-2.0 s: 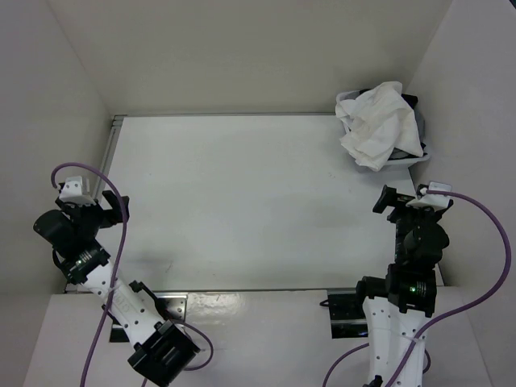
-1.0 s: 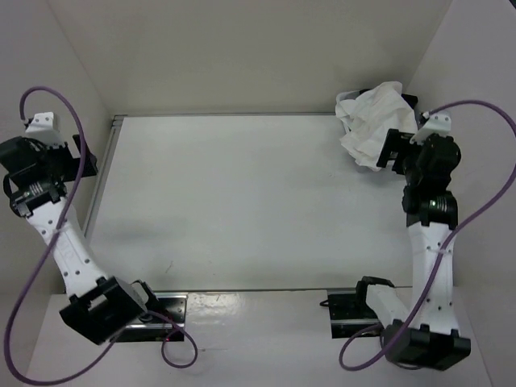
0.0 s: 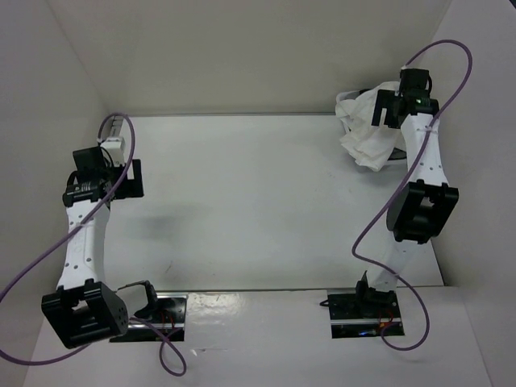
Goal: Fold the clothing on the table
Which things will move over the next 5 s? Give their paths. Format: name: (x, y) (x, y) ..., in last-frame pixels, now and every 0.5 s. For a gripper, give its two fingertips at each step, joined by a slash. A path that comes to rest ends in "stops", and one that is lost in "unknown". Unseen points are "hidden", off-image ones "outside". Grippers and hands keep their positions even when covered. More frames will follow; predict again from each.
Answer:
white pleated skirt: (379, 125) (379, 125) (348, 126) (273, 162) (227, 217) (227, 217) (228, 216) (231, 210) (240, 202) stops
robot's left gripper: (111, 189)/(141, 187) (108, 191)/(138, 189) (110, 191)/(139, 189) (112, 191)/(141, 189) (116, 190)/(144, 189) (118, 190)/(146, 190) (118, 190)/(146, 190) (117, 191)/(145, 190) (123, 192)/(150, 194) (184, 163)/(205, 177) (206, 181)/(220, 193)
robot's right gripper: (380, 124)/(408, 127) (386, 124)/(389, 124) (375, 95)/(375, 95) (316, 132)/(339, 121) (294, 180)/(313, 169) (285, 205)/(301, 195) (281, 205)/(296, 195) (282, 185)/(282, 185) (252, 143)/(272, 129) (283, 208)/(303, 192) (293, 223)/(310, 205)

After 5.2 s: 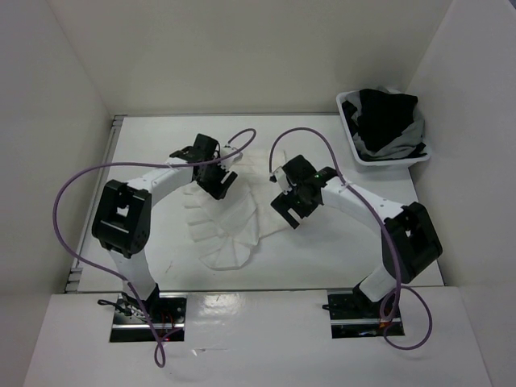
white pleated skirt: (240, 202) (240, 202) (241, 202) (250, 199) (260, 192) (258, 192) (256, 192) (257, 199) (260, 218) (266, 243) (266, 243)
robot's left gripper: (210, 185)/(224, 197) (214, 194)/(221, 199) (211, 198)/(217, 202) (215, 210)/(218, 212) (225, 227)/(228, 231) (158, 179)/(182, 186) (116, 192)/(144, 189) (112, 196)/(140, 193) (114, 196)/(142, 193) (118, 194)/(145, 193) (155, 185)/(174, 184)
robot's right gripper: (292, 224)/(309, 206) (290, 232)/(307, 216) (299, 226)/(301, 224) (317, 205)/(317, 205) (313, 177)/(331, 165) (282, 167)/(305, 156) (250, 182)/(270, 174) (229, 194)/(247, 181) (249, 227)/(260, 207) (254, 263)/(255, 238) (294, 166)/(313, 149)

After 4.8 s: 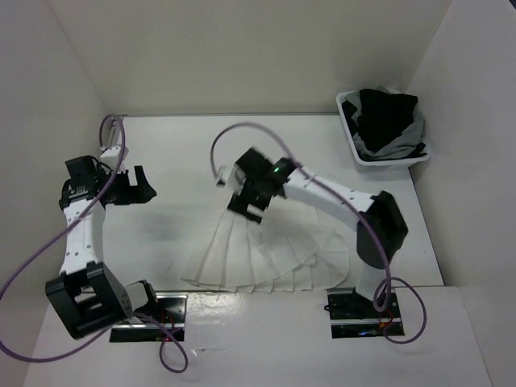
white pleated skirt: (266, 243) (266, 243) (266, 243) (266, 243) (266, 243) (265, 243) (265, 242) (265, 241) (261, 218) (253, 165) (250, 194)
robot's left gripper: (132, 193)/(156, 192) (190, 182)/(207, 184) (212, 186)/(222, 186) (226, 185)/(231, 185) (223, 187)/(226, 187) (221, 189)/(224, 190) (221, 191)/(223, 191) (221, 192)/(221, 192) (217, 161)/(217, 161) (198, 122)/(198, 122) (182, 152)/(182, 152)
robot's right gripper: (251, 219)/(260, 195) (301, 196)/(320, 183) (315, 190)/(336, 181) (315, 190)/(336, 181) (309, 199)/(326, 195) (301, 190)/(315, 188) (299, 185)/(307, 184) (301, 185)/(301, 185) (304, 162)/(304, 162) (312, 121)/(312, 121) (318, 153)/(318, 153)

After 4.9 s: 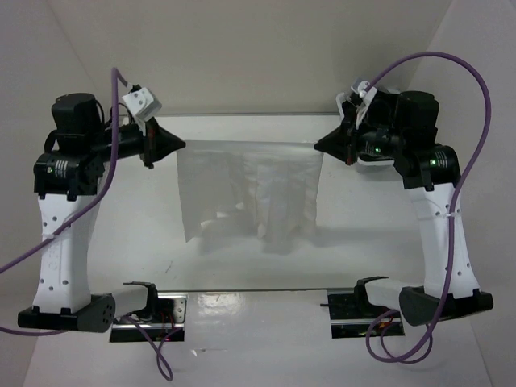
white pleated skirt: (250, 190) (251, 210) (251, 211) (249, 194) (252, 197) (253, 198) (253, 198) (253, 202) (254, 209) (255, 217) (260, 223)
robot's left gripper: (184, 141)/(184, 141) (188, 180)/(188, 180) (201, 153)/(201, 153) (199, 136)/(209, 143) (175, 150)/(196, 158) (128, 176)/(155, 177) (119, 193)/(146, 190) stops
robot's right gripper: (318, 143)/(318, 143) (315, 177)/(315, 177) (303, 157)/(303, 157) (297, 148)/(306, 142) (289, 148)/(312, 138) (254, 182)/(277, 175) (238, 186)/(261, 181) (241, 187)/(264, 182) (245, 199)/(266, 191) (246, 215)/(265, 201) (252, 221)/(267, 202)

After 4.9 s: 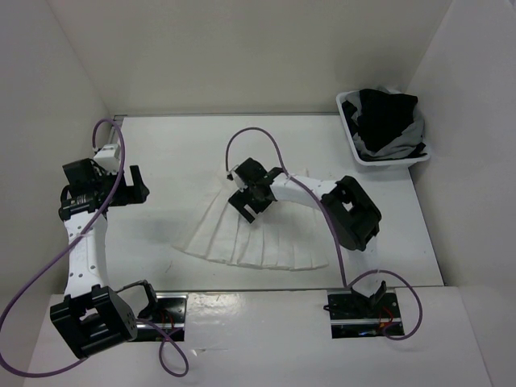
robot's left gripper: (121, 192)/(148, 190) (123, 192)/(149, 190) (165, 171)/(185, 176) (203, 176)/(211, 178) (221, 178)/(227, 180) (223, 177)/(226, 178) (224, 180)/(225, 180) (223, 181)/(224, 181) (223, 181)/(224, 181) (223, 182)/(223, 182) (219, 164)/(219, 164)
robot's right gripper: (250, 219)/(266, 202) (258, 226)/(269, 205) (267, 183)/(283, 165) (307, 180)/(321, 173) (309, 182)/(322, 177) (309, 185)/(320, 181) (304, 180)/(313, 178) (304, 176)/(313, 175) (304, 174)/(308, 174) (302, 175)/(302, 175) (304, 169)/(304, 169)

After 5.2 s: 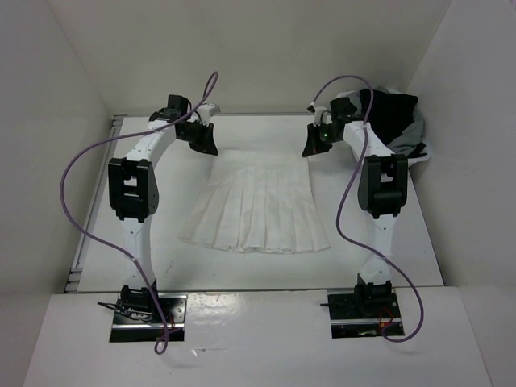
white pleated skirt: (257, 204) (260, 179) (258, 194) (267, 210) (290, 210) (293, 211) (293, 211) (293, 211) (293, 210) (288, 205) (276, 194)
robot's left gripper: (217, 153)/(217, 153) (213, 134)/(213, 134) (208, 163)/(208, 163) (203, 191)/(203, 191) (206, 211)/(206, 211) (214, 197)/(224, 211) (241, 210)/(249, 226) (248, 207)/(252, 215) (251, 210)/(251, 210) (234, 180)/(234, 180) (225, 156)/(225, 156)
robot's right gripper: (305, 155)/(305, 155) (309, 134)/(309, 134) (310, 156)/(310, 156) (317, 166)/(317, 166) (330, 166)/(330, 166) (331, 171)/(331, 171) (330, 171)/(330, 171) (331, 171)/(331, 171) (331, 171)/(331, 171) (325, 165)/(325, 165) (313, 141)/(313, 141)

